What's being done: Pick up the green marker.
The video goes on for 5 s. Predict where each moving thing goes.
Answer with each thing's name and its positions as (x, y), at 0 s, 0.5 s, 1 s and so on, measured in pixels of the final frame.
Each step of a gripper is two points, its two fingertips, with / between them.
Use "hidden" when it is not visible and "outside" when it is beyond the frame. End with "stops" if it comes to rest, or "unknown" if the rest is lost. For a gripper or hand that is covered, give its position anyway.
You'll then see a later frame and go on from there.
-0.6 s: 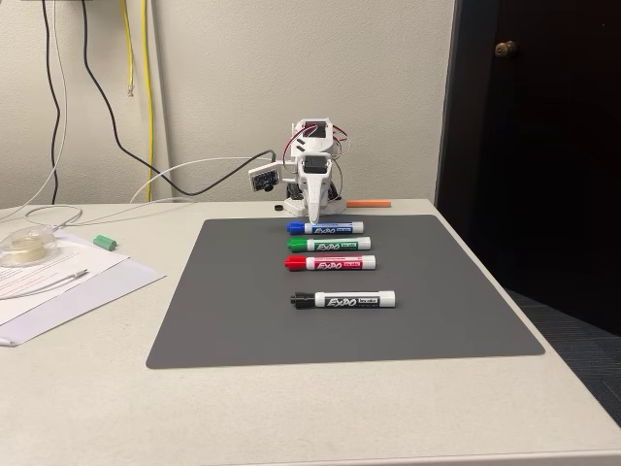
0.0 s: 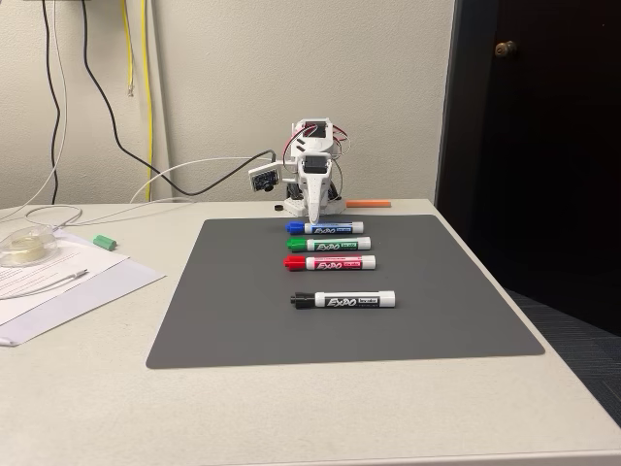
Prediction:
green marker: (329, 245) (329, 245) (329, 245) (329, 245) (329, 245) (329, 245) (330, 246) (331, 246) (329, 209) (325, 163) (322, 135)
white robot gripper: (313, 222)/(313, 221) (315, 219)/(315, 218) (316, 216)/(316, 215) (317, 227)/(317, 225) (317, 231)/(317, 225) (322, 239)/(321, 231) (329, 249)/(327, 242) (332, 251)/(330, 244) (328, 210)/(327, 209) (323, 158)/(322, 165) (319, 127)/(319, 139)

